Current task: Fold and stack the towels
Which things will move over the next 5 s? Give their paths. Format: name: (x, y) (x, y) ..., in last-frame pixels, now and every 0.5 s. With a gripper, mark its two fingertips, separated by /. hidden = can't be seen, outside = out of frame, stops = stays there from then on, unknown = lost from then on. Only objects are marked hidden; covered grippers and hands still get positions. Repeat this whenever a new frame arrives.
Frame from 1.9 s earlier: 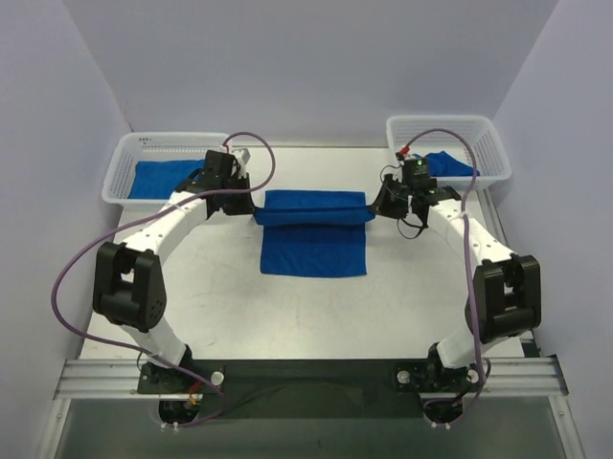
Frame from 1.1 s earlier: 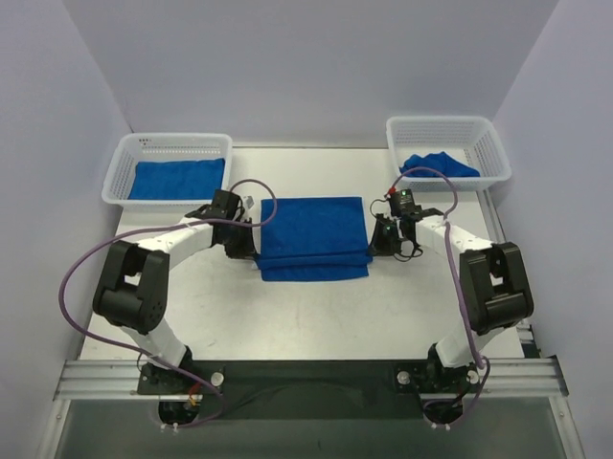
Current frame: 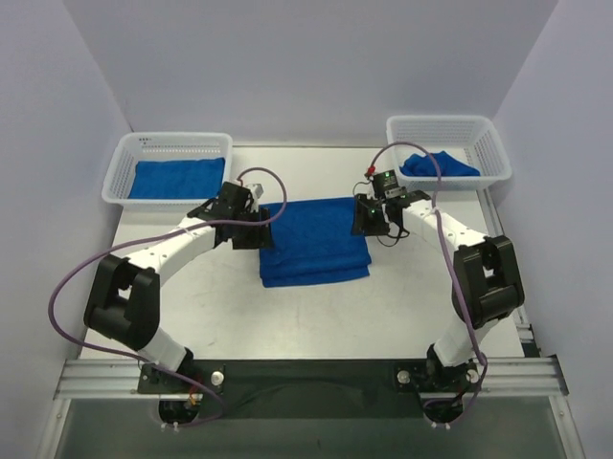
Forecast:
blue towel with white tag: (313, 243) (313, 243) (313, 243) (313, 243) (313, 243) (313, 243) (313, 243) (313, 243) (314, 238) (312, 210) (310, 206)
robot's left gripper: (255, 247)/(274, 246) (252, 254)/(273, 257) (255, 258)/(273, 261) (258, 265)/(272, 268) (263, 267)/(268, 268) (263, 267)/(268, 268) (263, 267)/(268, 268) (264, 267)/(267, 268) (255, 221)/(256, 221) (248, 143)/(249, 143) (245, 129)/(246, 129)
robot's right gripper: (352, 234)/(361, 234) (359, 243)/(370, 242) (356, 249)/(367, 249) (356, 252)/(366, 251) (357, 251)/(366, 250) (359, 251)/(363, 251) (359, 252)/(361, 252) (360, 254)/(360, 254) (367, 202)/(367, 202) (367, 126)/(367, 126) (360, 120)/(360, 120)

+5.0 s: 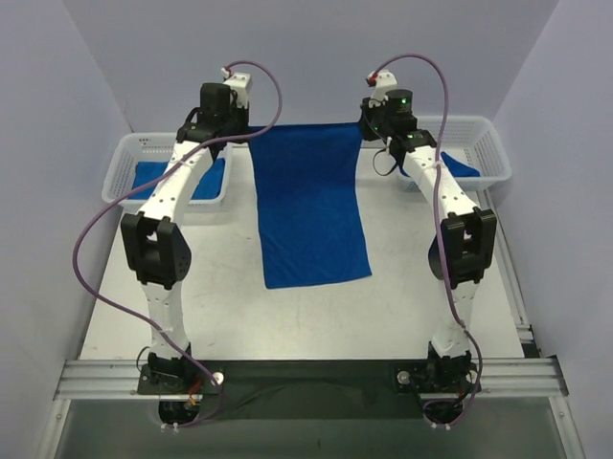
blue towel with white tag: (310, 205) (311, 222) (312, 231) (312, 240) (313, 241) (313, 241) (313, 243) (312, 246) (311, 248) (309, 254) (309, 256)
robot's left gripper: (245, 129)/(246, 129) (250, 163)/(251, 163) (249, 190)/(250, 190) (252, 245)/(254, 245) (259, 254)/(260, 254) (257, 254)/(258, 254) (256, 263)/(257, 263) (256, 264)/(257, 264) (254, 260)/(255, 260) (255, 279)/(256, 279) (252, 265)/(254, 265)
robot's right gripper: (361, 121)/(361, 121) (361, 150)/(361, 150) (366, 171)/(366, 171) (360, 228)/(360, 228) (365, 239)/(365, 239) (367, 233)/(367, 233) (365, 244)/(365, 244) (366, 249)/(366, 249) (368, 244)/(368, 244) (364, 263)/(364, 263) (367, 251)/(367, 251)

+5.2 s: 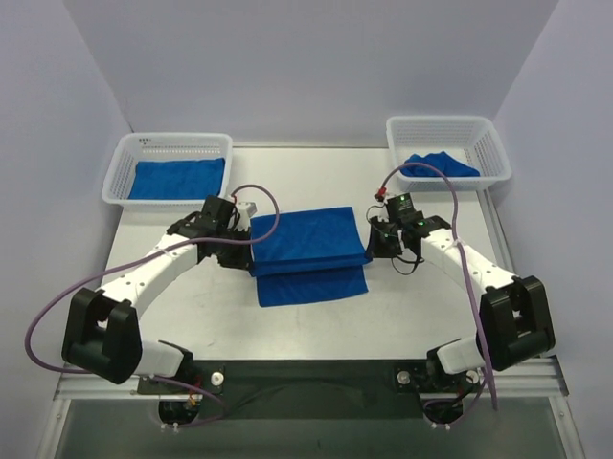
robot's left gripper: (252, 268)/(253, 268) (248, 296)/(257, 295) (243, 287)/(266, 286) (262, 275)/(278, 276) (273, 288)/(289, 294) (268, 302)/(283, 308) (253, 301)/(275, 303) (244, 314)/(265, 308) (258, 310)/(268, 307) (258, 309)/(266, 306) (262, 303)/(263, 303)
robot's right gripper: (366, 255)/(366, 255) (361, 277)/(365, 276) (356, 272)/(370, 270) (342, 261)/(347, 259) (334, 275)/(339, 272) (336, 289)/(340, 286) (344, 309)/(349, 306) (341, 288)/(360, 282) (352, 282)/(372, 279) stops

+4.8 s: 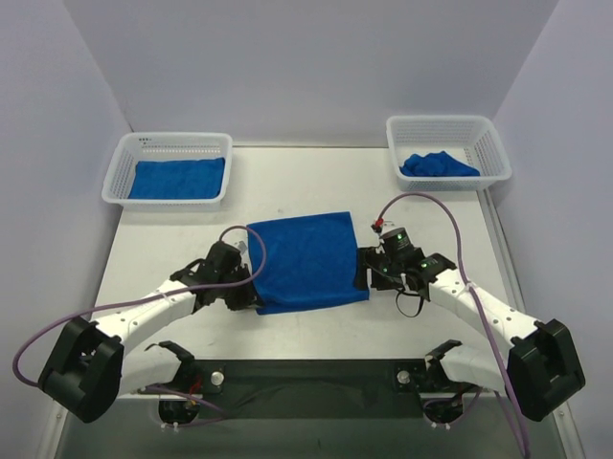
robot's left gripper: (262, 304)/(263, 304) (261, 315)/(261, 315) (259, 317)/(260, 317) (258, 319)/(259, 319) (255, 324)/(257, 324) (249, 332)/(270, 326) (263, 298)/(266, 297) (256, 296)/(258, 295) (244, 285)/(260, 281) (249, 274)/(261, 271) (244, 272)/(257, 269)
robot's right gripper: (354, 285)/(374, 282) (357, 286)/(376, 284) (363, 290)/(373, 290) (363, 296)/(365, 297) (369, 298)/(369, 298) (367, 305)/(377, 304) (353, 288)/(362, 286) (353, 294)/(358, 294) (348, 269)/(355, 270) (341, 256)/(348, 257) (349, 257)/(356, 258)

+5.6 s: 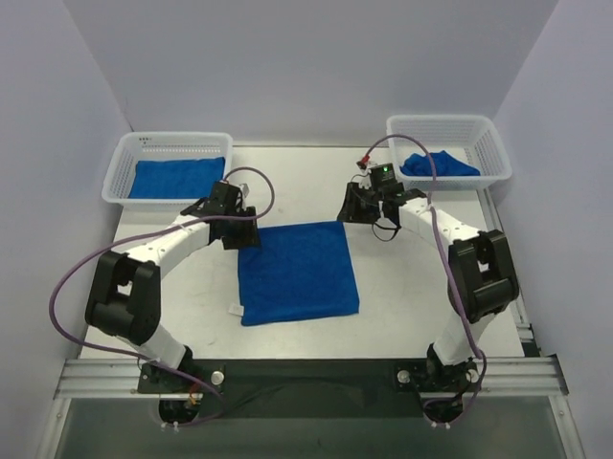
blue towel with white tag: (297, 273) (297, 274) (303, 278) (310, 288) (310, 288) (310, 290) (310, 292) stops
robot's left gripper: (244, 247)/(261, 245) (246, 244)/(259, 243) (251, 246)/(268, 245) (245, 241)/(269, 241) (254, 248)/(275, 249) (254, 256)/(275, 257) stops
robot's right gripper: (338, 221)/(344, 221) (334, 227)/(338, 228) (343, 232)/(347, 234) (358, 243)/(364, 244) (320, 303)/(325, 298) (301, 328)/(303, 324) (302, 339)/(302, 338) (286, 333)/(288, 325) (295, 342)/(296, 333) (299, 336)/(299, 336) (298, 345)/(298, 337)

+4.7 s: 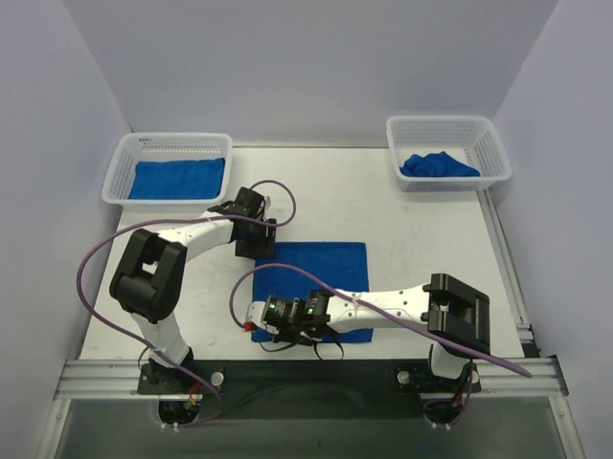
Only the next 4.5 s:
robot's left gripper: (254, 257)/(275, 257) (254, 257)/(275, 257) (241, 239)/(267, 238) (254, 319)/(263, 319) (254, 338)/(261, 338) (250, 301)/(278, 301) (241, 251)/(267, 253) (244, 248)/(268, 251) (250, 244)/(270, 246) (254, 245)/(268, 247)
robot's right gripper: (300, 335)/(300, 335) (299, 346)/(299, 337) (330, 307)/(335, 301) (344, 314)/(349, 311) (354, 301)/(360, 300) (352, 277)/(370, 274) (359, 254)/(368, 253) (353, 250)/(362, 248) (354, 253)/(356, 252) (355, 253)/(356, 253)

